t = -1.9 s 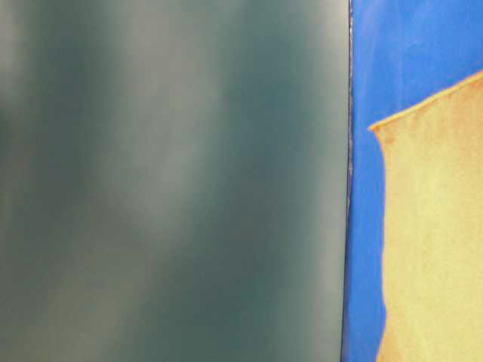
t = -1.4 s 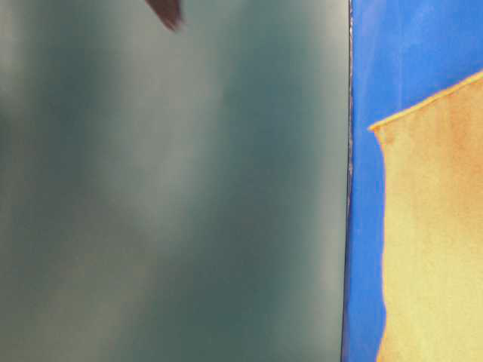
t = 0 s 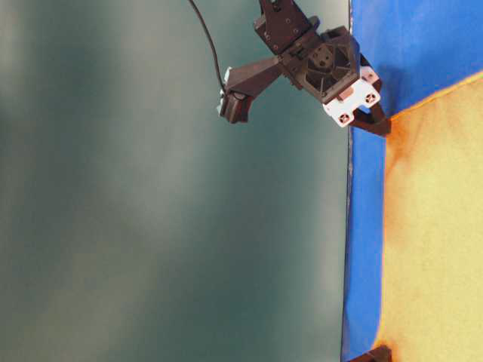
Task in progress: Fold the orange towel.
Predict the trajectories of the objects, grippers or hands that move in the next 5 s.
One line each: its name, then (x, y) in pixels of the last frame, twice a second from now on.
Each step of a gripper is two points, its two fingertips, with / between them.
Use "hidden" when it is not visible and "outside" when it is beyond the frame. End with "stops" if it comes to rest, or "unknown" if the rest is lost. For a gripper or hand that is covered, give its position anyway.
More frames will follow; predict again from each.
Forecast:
orange towel: (436, 230) (435, 230) (428, 232) (417, 235) (440, 222) (457, 218) (460, 220) stops
right gripper: (387, 135)/(389, 130) (384, 134)/(386, 130) (365, 137)/(368, 133) (357, 132)/(360, 129) (398, 106)/(402, 103) (453, 89)/(456, 86) (472, 91)/(481, 89) (404, 101)/(414, 98) (401, 105)/(408, 101) (445, 105)/(451, 101) (452, 117)/(456, 113)
left gripper: (383, 346)/(389, 350) (381, 349)/(385, 352) (357, 347)/(362, 350) (336, 358)/(341, 360) outside outside outside outside outside outside outside

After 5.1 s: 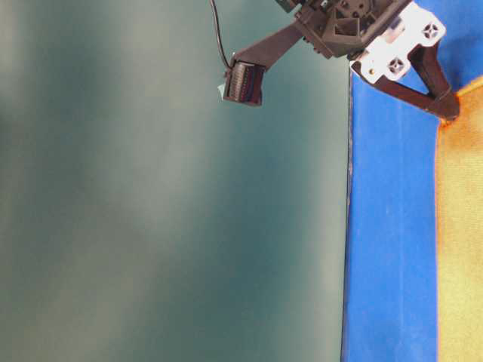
orange towel: (460, 225) (460, 225) (423, 221) (392, 219) (380, 220) (383, 175) (378, 119) (384, 39) (414, 66) (423, 116) (425, 122)
right gripper: (452, 119)/(457, 115) (450, 115)/(454, 112) (372, 111)/(376, 108) (304, 110)/(309, 106) (279, 135)/(283, 132) (264, 170)/(268, 167) (269, 153)/(273, 150) (282, 84)/(286, 81) (302, 107)/(306, 104) (324, 164)/(328, 160) (335, 167)/(340, 163)
left gripper: outside outside outside outside (297, 318)/(304, 321) (296, 164)/(305, 170) (282, 79)/(293, 84) (300, 1)/(311, 2) (410, 33)/(420, 39) (478, 152)/(481, 159) (476, 167)/(481, 177)

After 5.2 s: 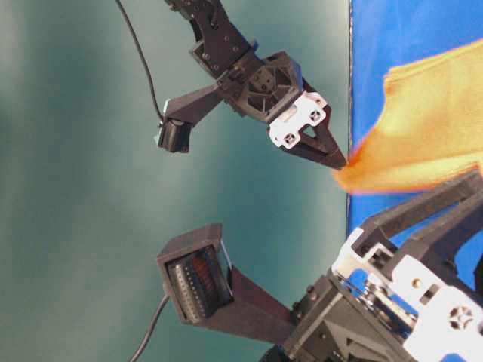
orange towel: (426, 124) (431, 134) (432, 141) (432, 141) (432, 141) (433, 141) (433, 141) (433, 143) (431, 146) (424, 152) (416, 150)
right gripper: (340, 169)/(346, 164) (302, 133)/(307, 129) (257, 71)/(262, 68) (245, 6)/(250, 4) (259, 15)/(264, 13) (289, 46)/(295, 43) (357, 77)/(362, 73) (392, 96)/(397, 92) (381, 99)/(385, 96) (362, 109)/(366, 106) (346, 102)/(350, 99)
left gripper: (475, 173)/(481, 185) (402, 238)/(419, 257) (315, 311)/(334, 331) (267, 345)/(277, 352) outside (286, 264)/(294, 267) (352, 212)/(359, 216) (389, 186)/(395, 189) (385, 195)/(389, 199) (372, 206)/(376, 208) (346, 201)/(351, 204)

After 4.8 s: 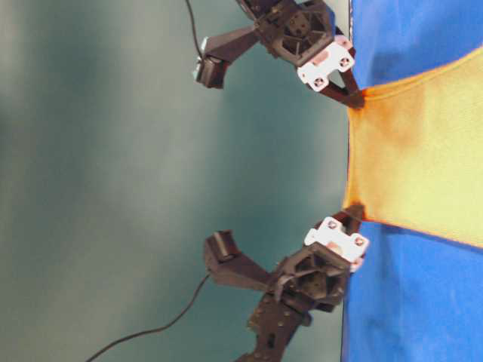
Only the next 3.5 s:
orange towel: (421, 152) (408, 146) (430, 143) (447, 143) stops
right gripper: (358, 108)/(362, 105) (327, 93)/(332, 90) (368, 81)/(373, 78) (453, 72)/(457, 69) (468, 73)/(474, 69) (445, 60)/(468, 52) outside outside
left gripper: (358, 204)/(362, 207) (331, 198)/(337, 201) (405, 223)/(413, 227) (475, 232)/(481, 237) (460, 237)/(481, 232) (454, 249)/(481, 262) outside outside

